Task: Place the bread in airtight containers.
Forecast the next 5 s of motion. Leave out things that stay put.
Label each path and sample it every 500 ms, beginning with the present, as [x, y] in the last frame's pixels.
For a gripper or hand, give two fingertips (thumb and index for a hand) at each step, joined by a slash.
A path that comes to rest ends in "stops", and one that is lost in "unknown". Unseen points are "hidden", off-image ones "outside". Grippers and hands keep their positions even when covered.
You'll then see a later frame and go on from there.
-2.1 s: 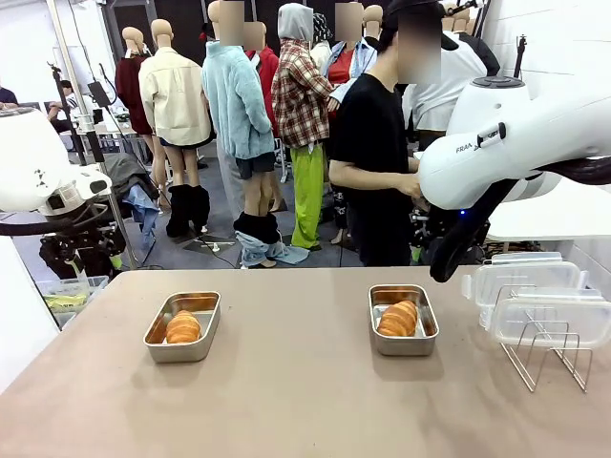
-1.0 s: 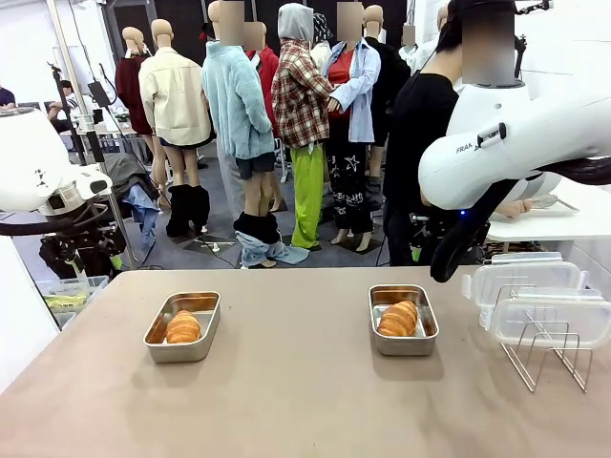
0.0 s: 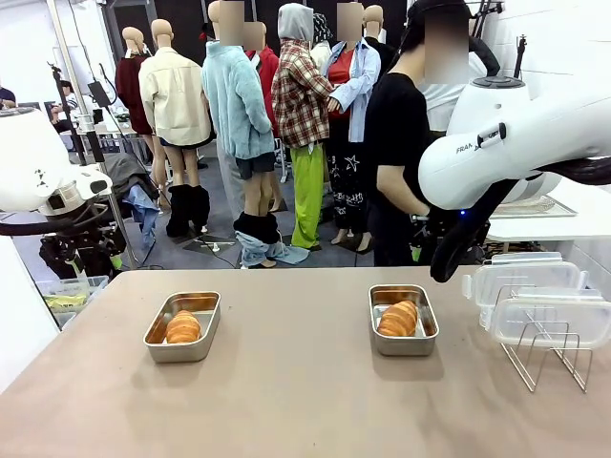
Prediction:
hand on the left: [449, 220]/[451, 231] [392, 250]/[391, 258] [345, 260]/[341, 269] [307, 265]/[302, 274] [295, 265]/[290, 275] [289, 268]/[285, 278] [283, 271]/[280, 281] [278, 272]/[274, 281] [273, 273]/[269, 282] [274, 273]/[270, 282] [281, 273]/[277, 282]
hand on the right: outside outside [403, 222]/[408, 229] [391, 235]/[395, 241] [390, 255]/[395, 264] [394, 266]/[399, 276] stops
robot's right gripper: [456, 259]/[416, 257] [456, 259]/[416, 257] [456, 259]/[416, 257] [456, 259]/[416, 257] [456, 259]/[416, 257] [456, 259]/[416, 257] [456, 259]/[416, 257] [456, 259]/[416, 257] [456, 259]/[416, 257] [476, 238]/[441, 248] [521, 234]/[505, 261]

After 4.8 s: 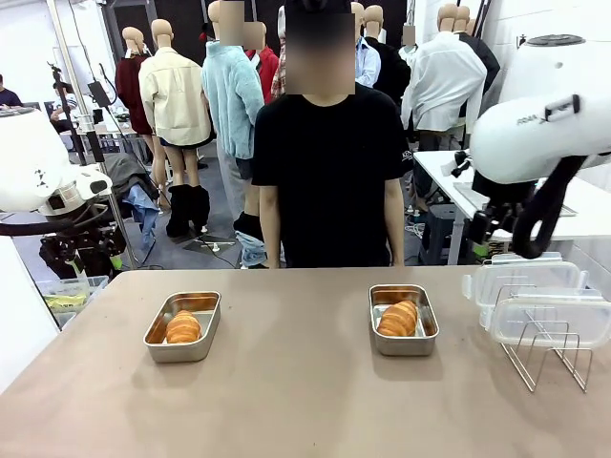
robot's right gripper: [508, 232]/[483, 253] [527, 239]/[512, 265] [523, 261]/[522, 286] [531, 265]/[542, 286] [538, 277]/[550, 300] [536, 284]/[547, 310] [536, 294]/[545, 316] [537, 304]/[540, 312] [538, 306]/[539, 309] [538, 306]/[539, 309] [538, 299]/[539, 301]

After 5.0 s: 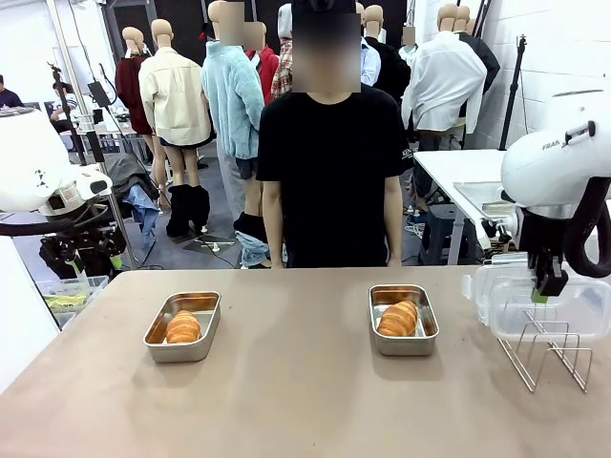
clear plastic lid: [551, 308] [542, 237] [481, 211] [441, 196] [416, 189] [409, 191] [406, 196] [404, 198] [400, 200] [383, 204] [364, 202]
wire rack: [534, 327] [508, 324] stops
hand on the right: [389, 267]/[392, 277] [388, 267]/[391, 277] [388, 267]/[391, 277] [387, 267]/[391, 276] [386, 265]/[391, 275] [384, 237]/[392, 247] [382, 202]/[394, 212] [381, 181]/[396, 191] [382, 182]/[396, 193] [381, 187]/[389, 197] [370, 194]/[364, 205]
robot's right gripper: [538, 299]/[539, 301] [530, 228]/[531, 231] [477, 190]/[477, 192] [424, 176]/[421, 175] [413, 172]/[410, 170] [405, 186]/[402, 184] [406, 185]/[403, 183] [406, 184]/[403, 183] [407, 185]/[403, 183] [415, 186]/[396, 176] [433, 184]/[406, 172]

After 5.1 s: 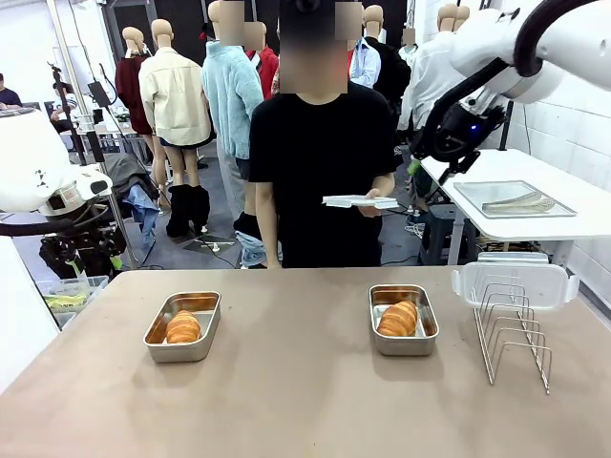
clear plastic lid: [360, 201] [339, 207] [320, 207] [312, 209] [322, 220] [332, 231] [362, 263] [396, 300] [398, 305] [387, 297] [387, 297]
steel container: [403, 320] [403, 320] [403, 320] [403, 320] [403, 320] [403, 320] [403, 320] [403, 320] [397, 316] [387, 307] [387, 307]
croissant: [398, 320] [398, 320] [398, 320] [398, 320] [398, 320] [398, 320] [398, 320] [398, 320] [392, 315] [383, 306] [383, 306]
hand on the left: [282, 272]/[278, 281] [289, 244]/[291, 257] [293, 209]/[302, 224] [293, 214]/[296, 225] [301, 219]/[301, 234] [310, 224]/[306, 242] [337, 258]/[331, 279] [370, 298]/[362, 322] [371, 305]/[363, 328] [365, 294]/[353, 324] [369, 304]/[370, 322]
hand on the right: [368, 196]/[359, 207] [347, 200]/[340, 212] [332, 202]/[324, 212] [330, 204]/[321, 214] [343, 211]/[341, 225] [356, 217]/[361, 235] [384, 248]/[396, 262] [416, 284]/[434, 293] [417, 292]/[438, 306] [406, 292]/[426, 313] [404, 297]/[424, 321]
robot's right gripper: [444, 185]/[416, 175] [502, 211]/[472, 208] [531, 222]/[505, 225] stops

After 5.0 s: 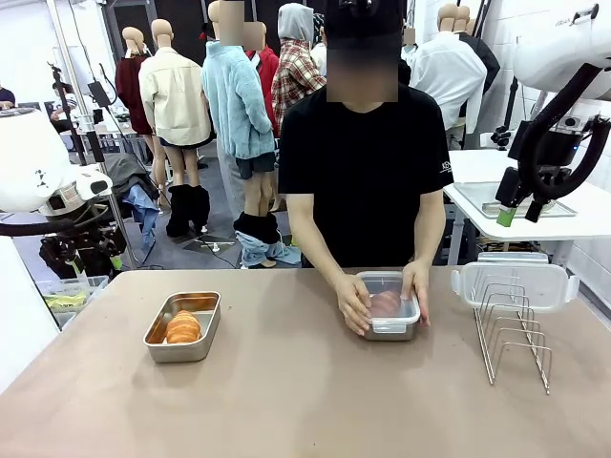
hand on the left: [369, 304]/[370, 322] [384, 306]/[385, 327] [397, 309]/[397, 332] [395, 312]/[389, 329] [343, 293]/[338, 306] [292, 274]/[287, 284] [273, 272]/[269, 281] [272, 272]/[268, 282] [278, 272]/[275, 281] [286, 272]/[283, 281] [290, 271]/[286, 281]
hand on the right: [404, 297]/[424, 321] [388, 288]/[402, 303] [376, 280]/[384, 288] [380, 278]/[386, 285] [383, 273]/[388, 281] [385, 269]/[389, 278] [381, 267]/[388, 276] [379, 267]/[385, 276] [382, 268]/[386, 277] [390, 268]/[393, 278] [392, 268]/[396, 278]
robot's right gripper: [531, 222]/[503, 225] [531, 222]/[503, 225] [531, 222]/[503, 225] [531, 222]/[503, 225] [531, 222]/[503, 225] [531, 222]/[503, 225] [531, 222]/[503, 225] [531, 222]/[503, 225] [532, 220]/[509, 227] [515, 232]/[507, 250] [510, 247]/[506, 265]

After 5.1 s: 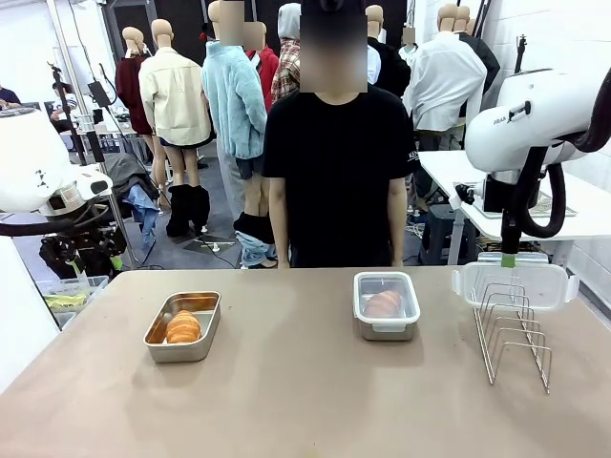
clear plastic lid: [515, 284] [515, 284] [513, 281] [511, 278] [511, 277] [513, 275] [514, 272] [519, 255] [520, 216] [479, 192] [418, 173]
robot's right gripper: [509, 248]/[507, 266] [500, 254]/[503, 272] [503, 258]/[506, 271] [506, 265]/[506, 268] [507, 265]/[508, 268] [508, 263]/[509, 265] [508, 264]/[509, 266] [518, 241]/[519, 244] [523, 205]/[524, 207] [477, 175]/[476, 176] [429, 160]/[426, 158]

